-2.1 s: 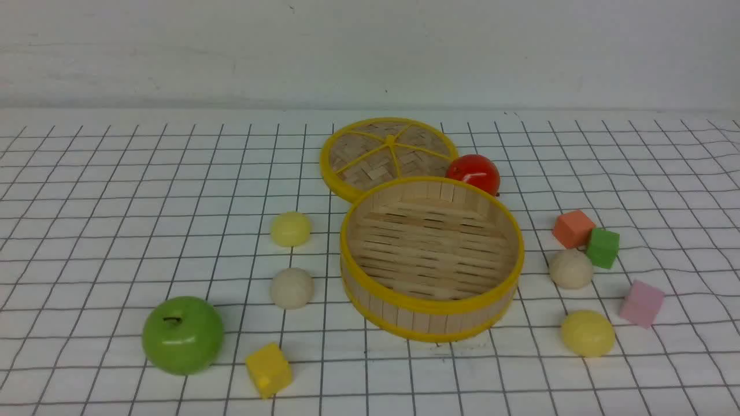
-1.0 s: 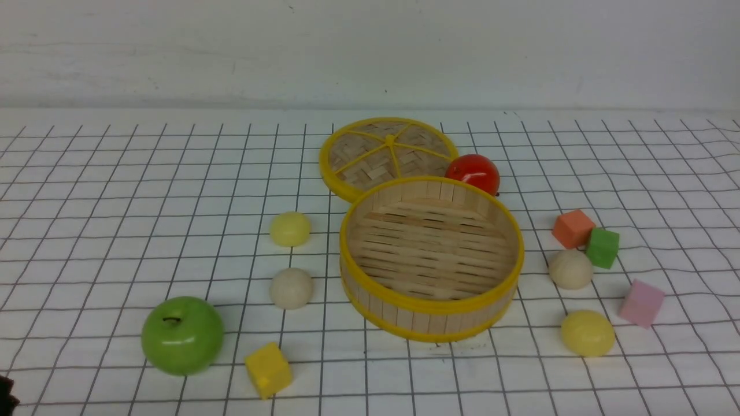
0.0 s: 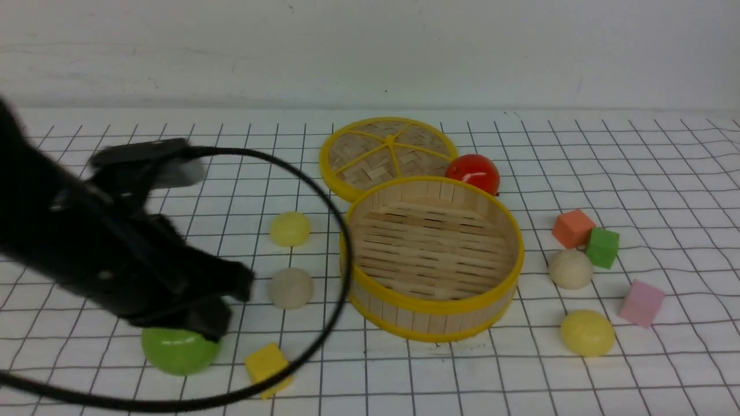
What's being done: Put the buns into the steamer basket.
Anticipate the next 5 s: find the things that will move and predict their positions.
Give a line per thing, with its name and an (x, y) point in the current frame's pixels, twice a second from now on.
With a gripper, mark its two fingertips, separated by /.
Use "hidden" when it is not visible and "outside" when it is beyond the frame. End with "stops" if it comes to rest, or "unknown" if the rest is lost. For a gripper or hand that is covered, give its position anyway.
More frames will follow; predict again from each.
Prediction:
white bun: (291, 288) (291, 288) (291, 288) (293, 269) (315, 254) (421, 273) stops
yellow bun: (290, 229) hidden hidden hidden hidden (290, 229) (290, 229) (290, 229) (290, 229) (290, 230) (352, 211)
robot's left gripper: (228, 305)/(229, 305) (305, 266)/(307, 266) (289, 269)/(317, 272) (302, 270)/(315, 271) (349, 210)/(350, 210) (437, 252)/(447, 255) (395, 210)/(437, 223) (294, 191)/(318, 193) (287, 200)/(314, 200) (291, 212)/(311, 213) (332, 161)/(333, 161)

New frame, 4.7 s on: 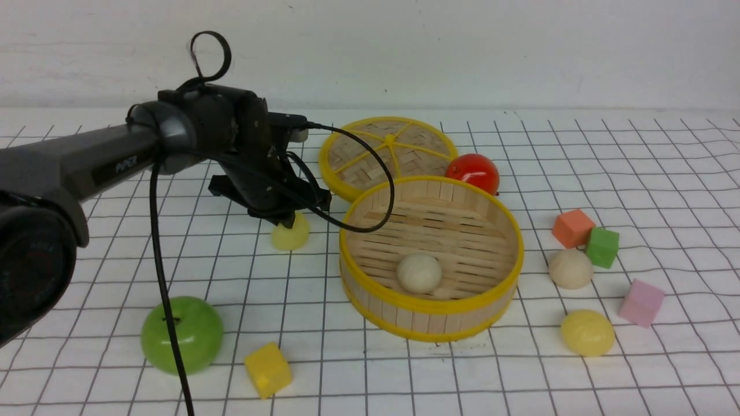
yellow bun: (290, 231) (393, 198) (394, 228) stops
yellow bun: (587, 333) (587, 333) (587, 333) (587, 333) (587, 333) (587, 333) (587, 333) (587, 333) (587, 333) (576, 315) (539, 274)
robot's left gripper: (299, 213)/(301, 213) (404, 170)/(404, 170) (400, 206)/(421, 209) (376, 112)/(408, 111) (238, 221)/(238, 221) (176, 383)/(176, 383) (176, 385)/(176, 385) (176, 385)/(176, 385) (176, 385)/(176, 385) (175, 385)/(177, 386) (176, 390)/(179, 391)
robot's right gripper: outside outside outside outside outside outside (698, 339)/(698, 339) (588, 321)/(609, 318) (571, 315)/(602, 312) (581, 322)/(587, 321) (524, 235)/(525, 235)

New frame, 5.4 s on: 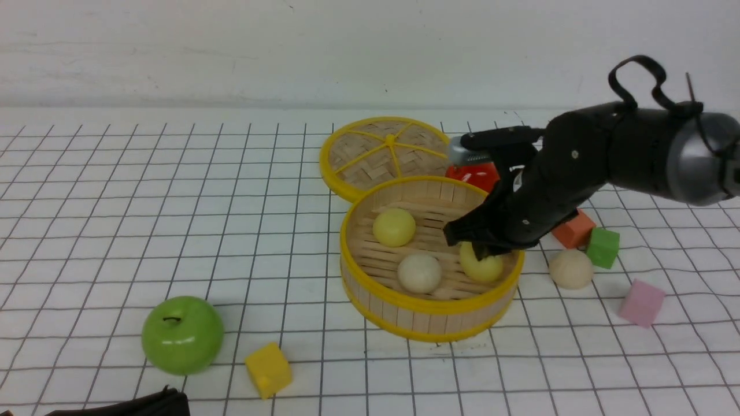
white bun: (570, 269) (570, 269) (570, 269) (562, 265) (523, 242) (484, 219) (450, 203) (442, 215) stops
robot's right gripper: (476, 250)/(483, 248) (498, 215)/(537, 208) (572, 245)/(600, 246) (558, 253)/(584, 254) (562, 257)/(577, 257) (572, 212)/(573, 212) (448, 198)/(452, 198) (439, 187)/(473, 181) (577, 159)/(595, 157) outside outside

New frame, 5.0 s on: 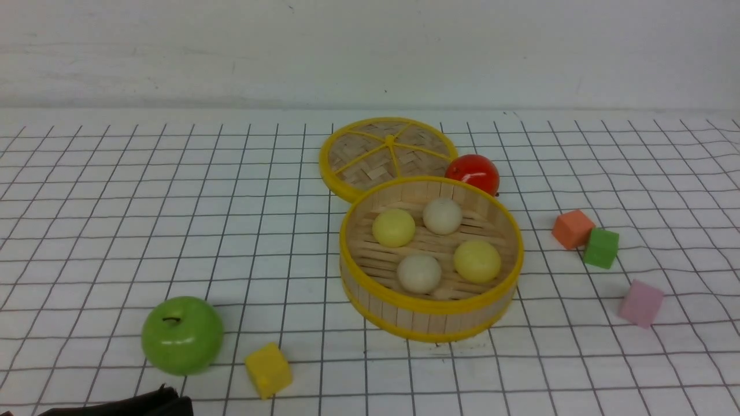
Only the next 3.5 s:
robot's left gripper: (172, 389)/(184, 396) (172, 390)/(184, 396) (172, 390)/(185, 397) (156, 368)/(170, 376) outside outside stops

